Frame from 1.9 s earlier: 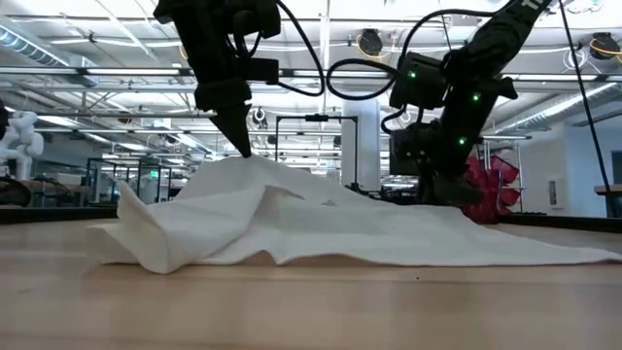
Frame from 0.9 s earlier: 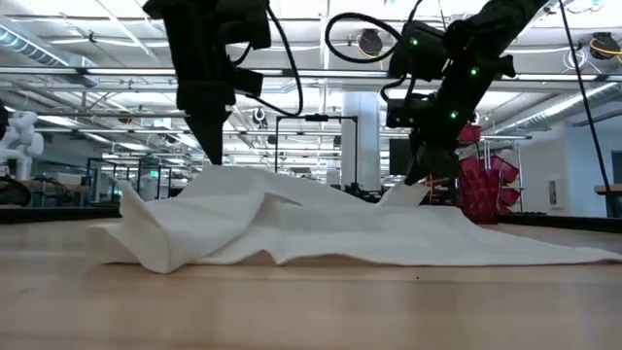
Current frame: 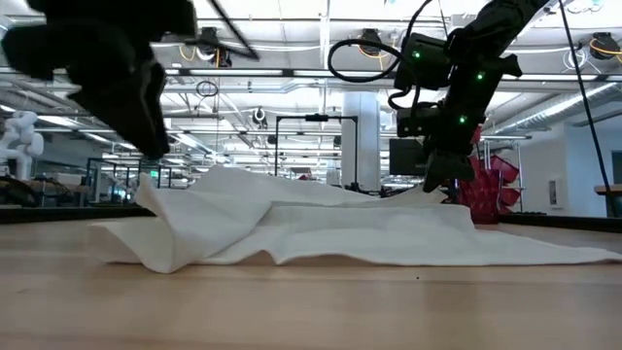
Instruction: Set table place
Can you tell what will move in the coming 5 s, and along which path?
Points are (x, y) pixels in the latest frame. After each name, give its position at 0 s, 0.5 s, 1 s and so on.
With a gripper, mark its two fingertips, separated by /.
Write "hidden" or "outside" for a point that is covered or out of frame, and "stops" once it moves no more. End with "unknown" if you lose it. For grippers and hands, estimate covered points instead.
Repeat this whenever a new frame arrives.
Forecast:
white cloth napkin: (300, 224) (300, 224) (300, 224) (302, 226) (309, 206) (323, 153) (314, 130) (315, 150) (319, 163) (324, 172) (304, 165)
robot's left gripper: (161, 159)/(151, 165) (183, 188)/(177, 201) (185, 220)/(178, 239) (183, 230)/(181, 237) (186, 141)/(186, 141) outside outside outside (225, 52)/(225, 52) (235, 40)/(235, 40) (248, 27)/(248, 27)
robot's right gripper: (426, 191)/(426, 191) (426, 191)/(426, 191) (425, 191)/(425, 191) (425, 191)/(425, 191) (422, 160)/(422, 160) (422, 12)/(422, 12) outside outside (440, 65)/(440, 65) (437, 57)/(437, 57) (407, 29)/(407, 29)

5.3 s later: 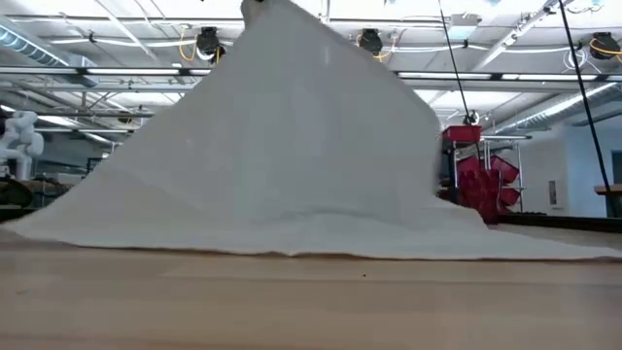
white cloth napkin: (293, 161) (280, 171) (278, 173) (277, 171) (277, 169) (277, 168) (277, 174) (277, 183) (276, 193) stops
robot's left gripper: outside outside outside outside outside outside outside (244, 39)/(244, 39) (238, 52)/(238, 52) stops
robot's right gripper: outside (383, 31)/(383, 32) (390, 105)/(389, 105) (372, 219)/(361, 204) (362, 228)/(358, 216) (358, 215)/(357, 215) (353, 146)/(353, 146) (368, 37)/(368, 37) (375, 58)/(375, 58) (326, 170)/(326, 169) (322, 213)/(323, 210)

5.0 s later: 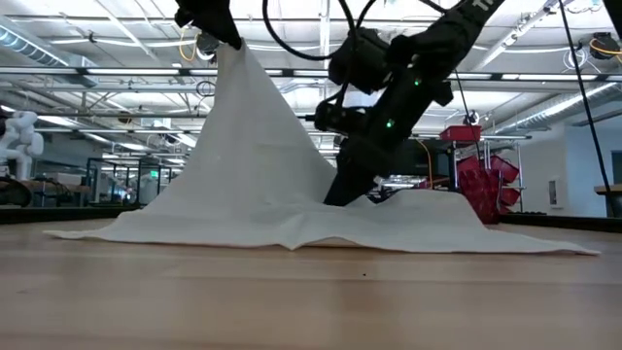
white cloth napkin: (277, 192) (276, 192) (274, 191) (273, 191) (274, 192) (286, 190) (305, 187) (325, 184) (337, 186) (347, 188) (358, 191)
robot's left gripper: (242, 49)/(242, 49) (242, 49)/(242, 49) (242, 49)/(242, 49) (242, 49)/(242, 49) (241, 49)/(241, 49) (239, 51)/(239, 51) (239, 51)/(239, 51) (241, 85)/(241, 85) (257, 114)/(257, 114) (261, 130)/(261, 130) (256, 175)/(256, 175)
robot's right gripper: (322, 213)/(323, 210) (322, 201)/(325, 198) (320, 217)/(322, 212) (312, 217)/(314, 212) (317, 218)/(317, 215) (332, 149)/(332, 149) (372, 62)/(372, 62) (427, 83)/(427, 83) (400, 86)/(400, 86) (348, 8)/(348, 8) (361, 93)/(361, 93)

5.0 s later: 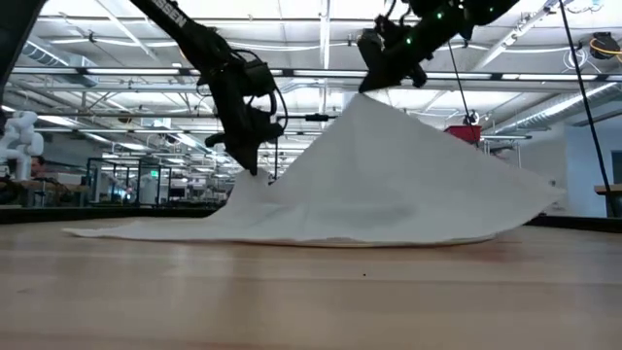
white cloth napkin: (358, 191) (330, 212) (328, 218) (333, 217) (336, 215) (332, 219) (326, 221) (328, 221) (328, 221) (330, 218) (342, 209)
robot's left gripper: (256, 175)/(256, 175) (249, 193)/(249, 193) (246, 191)/(251, 192) (227, 169)/(234, 171) (257, 99)/(264, 96) (320, 103)/(325, 94) (418, 161)/(430, 157) (495, 201)/(516, 200) (495, 241)/(516, 244) (503, 239)/(505, 239) (510, 152)/(510, 152)
robot's right gripper: (361, 93)/(361, 93) (392, 129)/(392, 129) (391, 140)/(391, 140) (374, 129)/(374, 129) (330, 129)/(330, 129) (348, 144)/(348, 144) (379, 160)/(379, 160) (388, 148)/(388, 148) stops

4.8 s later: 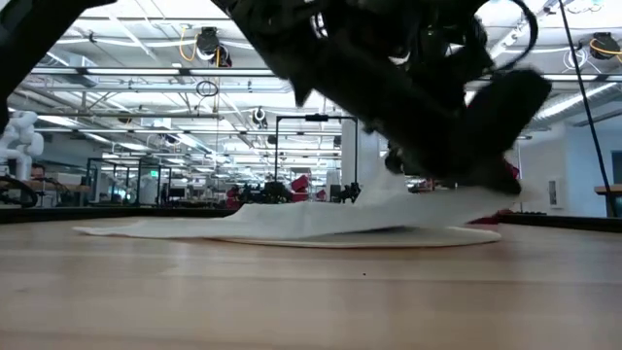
white cloth napkin: (334, 213) (353, 203) (345, 199) (337, 194) (328, 190) (325, 197) (322, 203) stops
robot's left gripper: (522, 183)/(522, 183) (496, 156)/(496, 156) (512, 112)/(512, 112) (522, 73)/(522, 73) (460, 69)/(460, 69) (446, 73)/(446, 73) (407, 128)/(407, 128) (406, 130)/(406, 130) (405, 130)/(405, 130) (400, 148)/(400, 148) (425, 113)/(425, 113)
robot's right gripper: (391, 149)/(391, 149) (398, 153)/(398, 153) (417, 144)/(417, 144) (408, 136)/(408, 136) (376, 120)/(376, 120) (373, 118)/(373, 118) (387, 176)/(389, 178) (386, 220)/(390, 222) (387, 228)/(389, 228) (388, 188)/(388, 188) (399, 139)/(399, 139)

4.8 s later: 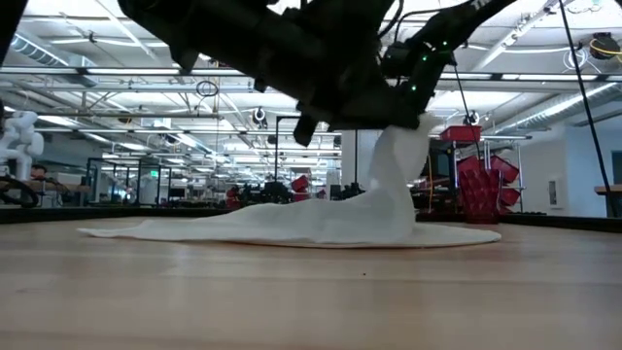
white cloth napkin: (322, 206) (322, 204) (295, 205) (268, 205) (253, 206) (245, 207) (238, 209) (237, 217) (237, 222) (237, 222) (251, 220)
robot's left gripper: (420, 120)/(420, 120) (416, 114)/(416, 114) (323, 126)/(323, 126) (248, 133)/(248, 133) (203, 127)/(203, 127) (187, 149)/(187, 149) (184, 157)/(184, 157) (173, 166)/(175, 165) (174, 165)/(180, 163) (202, 198)/(211, 195) (210, 229)/(219, 231)
robot's right gripper: (391, 152)/(391, 152) (391, 145)/(391, 145) (347, 139)/(347, 139) (314, 152)/(314, 152) (280, 144)/(280, 144) (279, 162)/(279, 162) (283, 168)/(283, 168) (285, 177)/(289, 178) (318, 181)/(325, 182) (341, 211)/(347, 213) (362, 221)/(367, 218)

